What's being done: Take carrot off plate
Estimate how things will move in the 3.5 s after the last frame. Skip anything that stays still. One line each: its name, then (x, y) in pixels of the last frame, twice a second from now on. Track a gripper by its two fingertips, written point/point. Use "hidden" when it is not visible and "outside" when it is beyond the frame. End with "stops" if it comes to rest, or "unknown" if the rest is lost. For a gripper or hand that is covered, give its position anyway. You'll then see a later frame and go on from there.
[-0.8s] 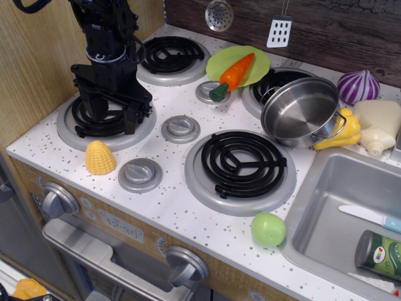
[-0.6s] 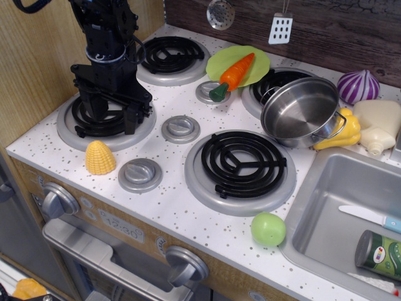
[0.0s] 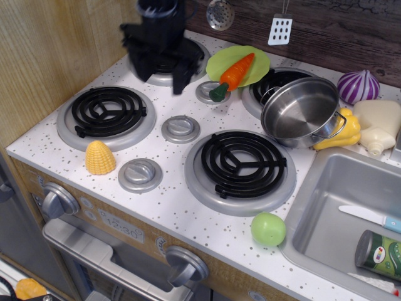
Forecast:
orange toy carrot: (233, 76) (233, 76) (233, 76) (234, 76) (223, 74) (209, 70) (176, 55) (152, 56)
black robot gripper: (144, 80)/(177, 93) (181, 51)/(211, 62) (197, 64)/(224, 76) (214, 76)/(237, 89) (208, 75)/(229, 88) (196, 71)/(215, 83) (165, 56)/(184, 68) (146, 52)/(167, 64)

